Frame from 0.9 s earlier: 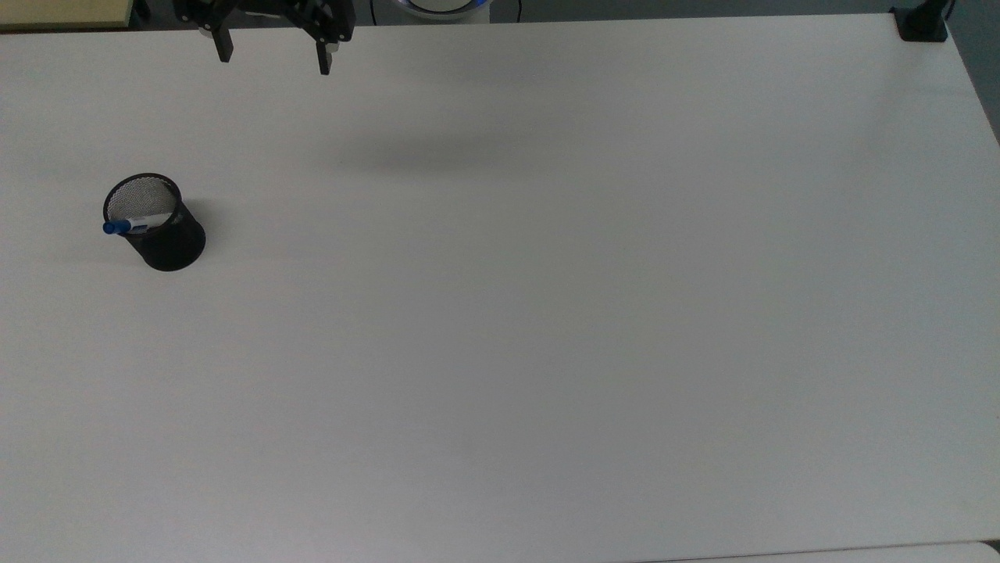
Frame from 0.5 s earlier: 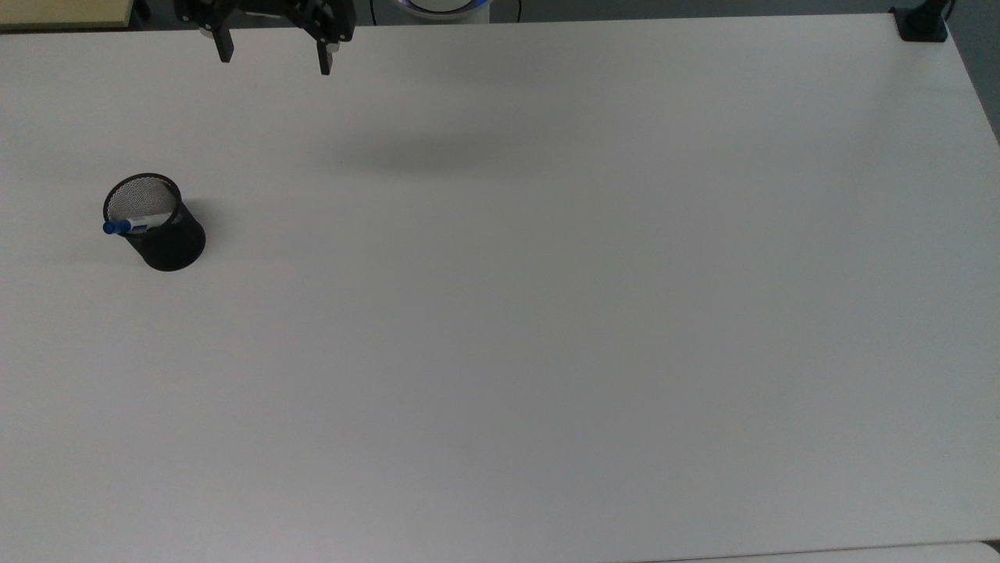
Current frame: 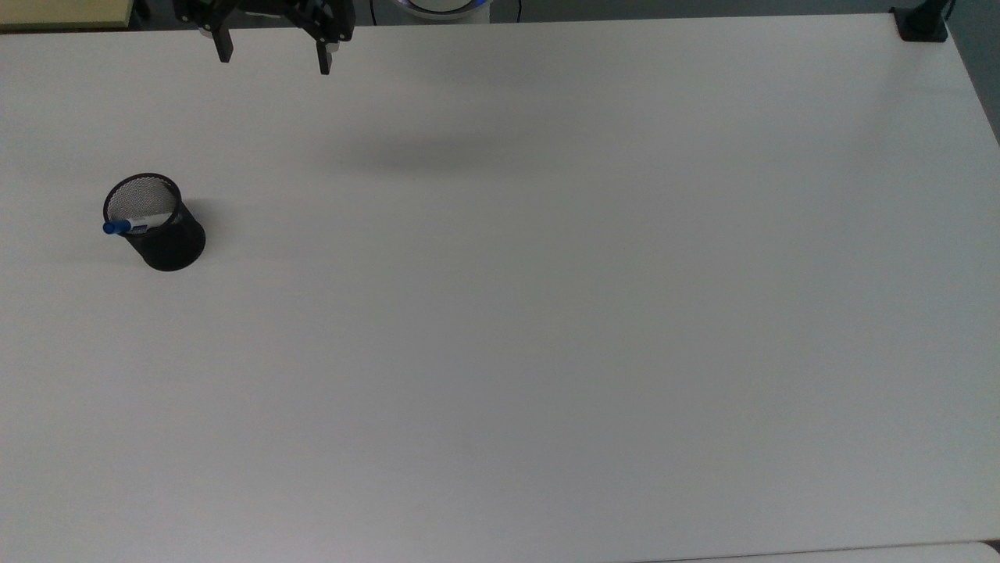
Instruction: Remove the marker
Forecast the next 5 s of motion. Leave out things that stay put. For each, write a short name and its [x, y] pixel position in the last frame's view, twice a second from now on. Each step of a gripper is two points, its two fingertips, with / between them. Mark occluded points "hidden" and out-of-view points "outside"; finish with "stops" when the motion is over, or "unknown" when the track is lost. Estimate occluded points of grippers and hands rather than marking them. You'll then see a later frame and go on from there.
white marker with blue cap: [145, 222] [145, 222] [145, 222] [145, 222] [148, 223] [129, 216] [150, 133] [254, 179] [278, 233] [287, 246] [287, 247]
gripper: [231, 58]/[320, 68] [159, 56]/[250, 53] [65, 132]/[154, 140] [69, 206]/[147, 222] [110, 237]/[149, 247] [101, 237]/[116, 241] [79, 123]/[96, 127] [243, 211]/[258, 212] [258, 268]/[272, 269] [260, 288]/[297, 292] [225, 272]/[298, 282]

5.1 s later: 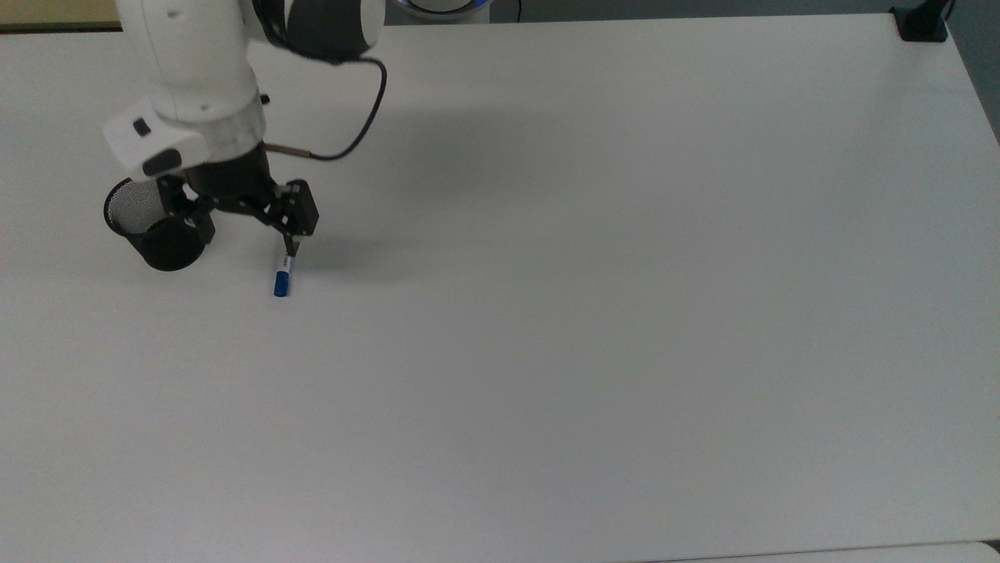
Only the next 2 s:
gripper: [214, 246]/[290, 257] [206, 105]/[289, 117] [257, 17]/[339, 31] [271, 18]/[353, 31] [267, 17]/[350, 27]

